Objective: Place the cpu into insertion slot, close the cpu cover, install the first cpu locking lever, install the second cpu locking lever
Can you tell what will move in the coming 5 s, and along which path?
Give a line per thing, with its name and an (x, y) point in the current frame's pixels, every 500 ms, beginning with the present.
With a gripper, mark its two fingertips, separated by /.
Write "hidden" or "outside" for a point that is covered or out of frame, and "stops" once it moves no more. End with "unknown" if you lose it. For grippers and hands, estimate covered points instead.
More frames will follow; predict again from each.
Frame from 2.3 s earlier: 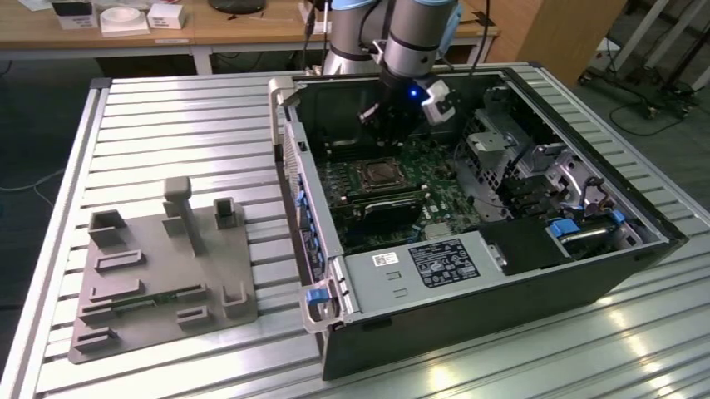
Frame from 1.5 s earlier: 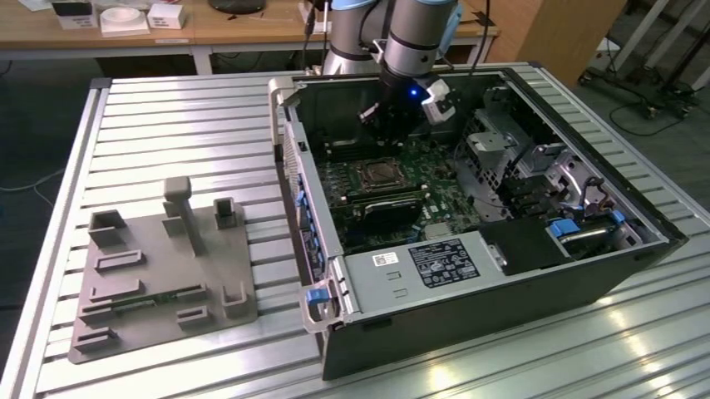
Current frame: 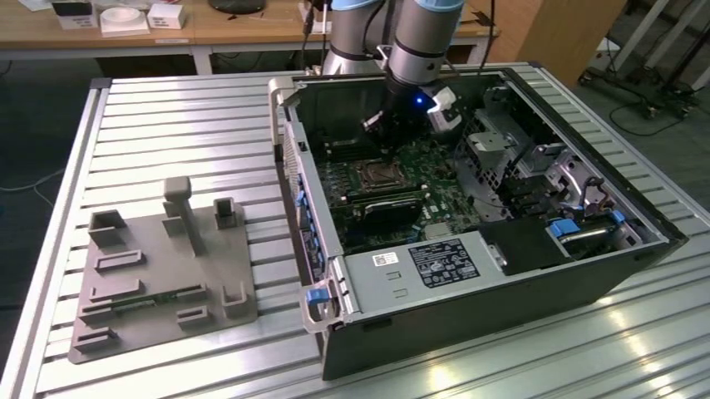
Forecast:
gripper: (386, 161)/(386, 161) (388, 165)/(388, 165) (391, 165)/(390, 165) (392, 166)/(392, 166) (393, 164)/(393, 164) (395, 166)/(394, 166) (396, 168)/(396, 168) (397, 168)/(397, 168) (399, 169)/(398, 169) (400, 172)/(400, 172) (402, 175)/(402, 175)

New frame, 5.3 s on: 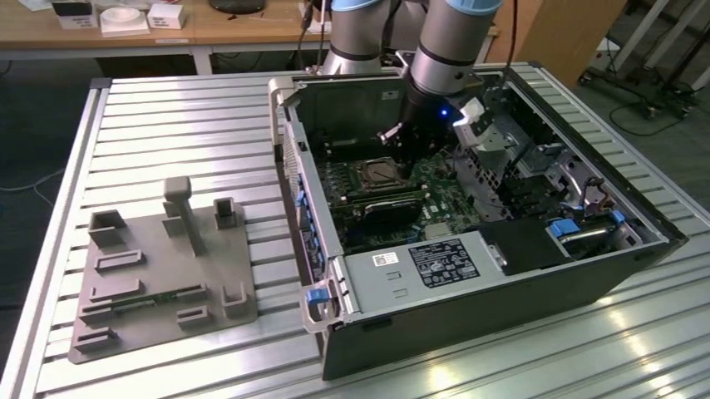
gripper: (403, 177)/(403, 177) (400, 178)/(399, 178) (398, 178)/(397, 178) (395, 179)/(395, 179) (391, 180)/(390, 180) (386, 181)/(385, 181) (381, 183)/(380, 183) (376, 184)/(376, 184) stops

